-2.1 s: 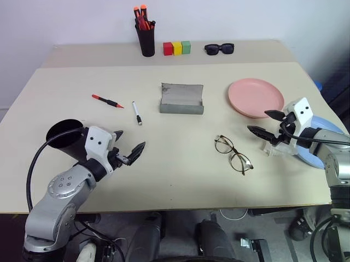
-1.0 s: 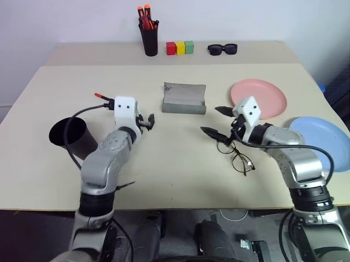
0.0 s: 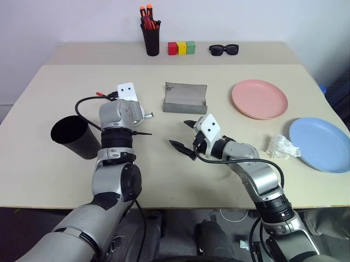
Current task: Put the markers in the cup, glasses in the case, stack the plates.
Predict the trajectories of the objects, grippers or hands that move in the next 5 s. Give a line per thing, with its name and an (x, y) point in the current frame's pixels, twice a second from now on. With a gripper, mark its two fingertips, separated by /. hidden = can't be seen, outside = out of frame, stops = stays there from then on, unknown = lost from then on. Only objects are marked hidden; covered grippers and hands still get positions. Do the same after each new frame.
white marker with black cap: hidden (55, 57) (45, 86) (41, 106) (51, 113) (70, 129) hidden hidden hidden (78, 136) (78, 136)
red and black marker: (109, 100) (109, 100) (109, 100) (109, 100) (109, 100) (109, 100) (109, 100) hidden hidden (116, 63) hidden
left gripper: (135, 115)/(142, 115) (87, 84)/(95, 83) (46, 95)/(54, 92) (41, 113)/(49, 110) (52, 108)/(66, 104) (77, 94)/(104, 87) (93, 98)/(117, 90) (100, 101)/(114, 95) (106, 102)/(111, 100) (112, 82)/(117, 80) (116, 91)/(121, 89)
right gripper: (169, 140)/(183, 121) (172, 136)/(186, 117) (170, 133)/(182, 113) (165, 140)/(174, 118) (163, 143)/(172, 121) (165, 133)/(176, 114) (165, 132)/(177, 114) (164, 135)/(176, 116) stops

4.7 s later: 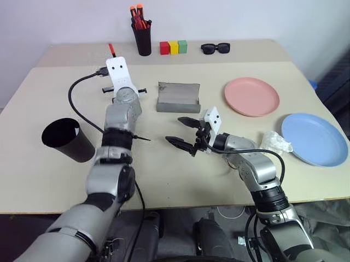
red and black marker: (116, 63) hidden (132, 123) (136, 123) (139, 123) (140, 123) (140, 124) (106, 76) (51, 71) (39, 100) hidden
left gripper: (116, 69)/(121, 67) (116, 105)/(122, 104) (113, 122)/(127, 120) (119, 124)/(133, 119) (119, 124)/(132, 115) (120, 125)/(133, 113) (132, 125)/(141, 117) (102, 77)/(109, 74) (48, 74)/(57, 72) (28, 101)/(42, 98) (35, 90)/(67, 86)
right gripper: (165, 137)/(177, 118) (165, 137)/(176, 118) (166, 138)/(177, 120) (166, 140)/(178, 122) (165, 141)/(177, 123) (164, 142)/(176, 124) (164, 142)/(177, 124) (165, 141)/(176, 120) (161, 139)/(168, 114) (157, 140)/(162, 113) (156, 141)/(162, 115)

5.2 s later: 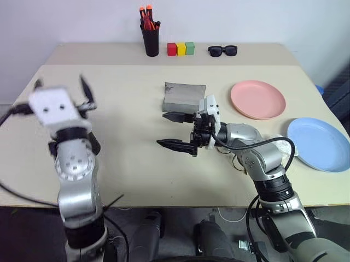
grey glasses case: (183, 98) (180, 98) (180, 100) (172, 94) (172, 96) (171, 96) (172, 100) (176, 122) (177, 131) stops
left gripper: (39, 79)/(80, 75) (141, 89)/(159, 99) (168, 100)/(175, 111) (174, 110)/(177, 114) (171, 102)/(176, 107) (167, 102)/(174, 110) (171, 109)/(174, 111) (171, 130)/(173, 134) (173, 124)/(175, 133) (182, 158)/(184, 169) (180, 155)/(184, 165)
right gripper: (156, 141)/(162, 115) (181, 134)/(194, 114) (213, 134)/(232, 117) (219, 136)/(239, 119) (213, 138)/(231, 120) (209, 139)/(227, 121) (209, 139)/(226, 122) (211, 140)/(227, 122) (229, 144)/(243, 123) (229, 154)/(242, 135) (232, 148)/(235, 145)

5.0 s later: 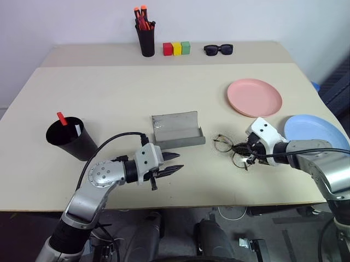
grey glasses case: (177, 131) (177, 131) (177, 131) (177, 131) (177, 131) (177, 131) (176, 131) (178, 138) (180, 147) stops
round-framed eyeglasses: (234, 152) (231, 145) (172, 126) (173, 130) (177, 136) (178, 136) (176, 136) (177, 137) hidden hidden hidden
pink plate: (254, 97) (254, 97) (254, 97) (254, 97) (254, 97) (254, 97) (254, 97) (254, 97) (254, 97) (266, 102) (295, 114)
left gripper: (180, 155)/(184, 165) (172, 150)/(177, 159) (145, 145)/(153, 151) (143, 144)/(151, 150) (142, 141)/(150, 146) (148, 90)/(154, 92) (157, 102)/(162, 105) (163, 122)/(166, 125) (171, 135)/(173, 138) (180, 133)/(181, 135) (194, 136)/(195, 139)
right gripper: (232, 148)/(235, 145) (231, 142)/(234, 139) (171, 121)/(174, 117) (171, 126)/(174, 115) (175, 133)/(178, 113) (194, 138)/(202, 117) (210, 142)/(220, 122) (210, 138)/(220, 119) (224, 126)/(232, 113) (253, 119)/(258, 113) (279, 132)/(283, 127)

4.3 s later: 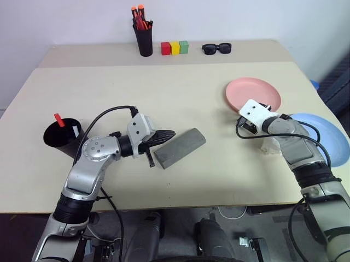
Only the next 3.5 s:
pink plate: (254, 97) (283, 109) (313, 121) (330, 134) (319, 141) stops
crumpled white tissue: (277, 144) (277, 144) (277, 144) (277, 144) (279, 146) (279, 141) (310, 126) (302, 134)
left gripper: (174, 131)/(176, 134) (188, 135)/(189, 137) (202, 139)/(203, 141) (213, 142)/(214, 144) (210, 142)/(211, 145) (209, 141)/(210, 144) (211, 140)/(212, 143) (188, 128)/(189, 130)
right gripper: (243, 114)/(248, 108) (269, 127)/(273, 122) (294, 140)/(298, 135) (309, 151)/(319, 142) (281, 153)/(301, 135) (276, 148)/(285, 138) (306, 134)/(311, 130) (283, 140)/(304, 123)

